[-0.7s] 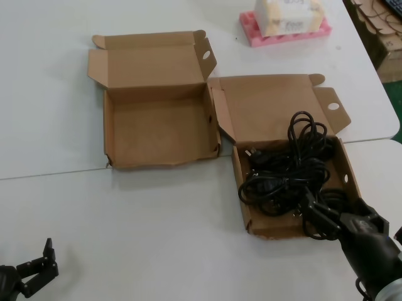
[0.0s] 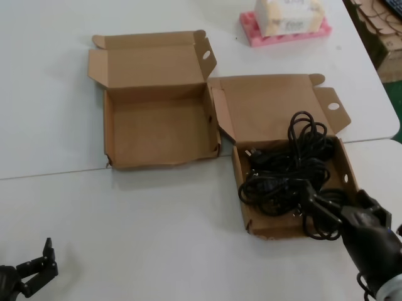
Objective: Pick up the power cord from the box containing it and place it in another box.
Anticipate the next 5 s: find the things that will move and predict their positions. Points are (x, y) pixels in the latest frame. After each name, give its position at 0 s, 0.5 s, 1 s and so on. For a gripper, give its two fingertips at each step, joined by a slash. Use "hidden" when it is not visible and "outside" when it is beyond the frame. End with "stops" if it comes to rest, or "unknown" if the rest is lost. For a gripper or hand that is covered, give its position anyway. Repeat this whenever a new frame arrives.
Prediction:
black bundled power cord: (283, 182) (283, 182) (283, 182) (283, 182) (284, 183) (282, 190) (279, 196) (275, 198) (271, 200) (267, 187) (261, 150)
robot's left gripper: outside/(69, 227) (2, 226)/(66, 225) (15, 221)/(57, 220) (27, 218)/(47, 218) (34, 217)/(41, 217) stops
robot's right gripper: (308, 184)/(362, 193) (300, 158)/(354, 170) (290, 161)/(336, 178) (281, 165)/(335, 158) (290, 167)/(331, 161) (299, 172)/(323, 169) (308, 175)/(319, 172) (307, 170)/(312, 168) (301, 164)/(306, 163) (297, 151)/(301, 150) (297, 86)/(301, 86)

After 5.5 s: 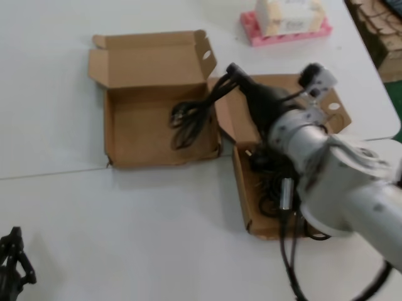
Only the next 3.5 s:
black bundled power cord: (197, 115) (188, 118) (179, 121) (172, 124) stops
robot's left gripper: (35, 217)/(41, 217) (35, 217)/(41, 217) (35, 217)/(41, 217) (35, 217)/(41, 217) (34, 217)/(41, 217) (29, 218)/(46, 218) (16, 221)/(56, 220) (2, 226)/(66, 225)
robot's right gripper: (236, 68)/(239, 71) (198, 76)/(202, 78) (193, 75)/(201, 81) (189, 61)/(205, 76) (188, 30)/(213, 62) (195, 60)/(226, 95) (213, 98)/(247, 128) (238, 132)/(275, 156)

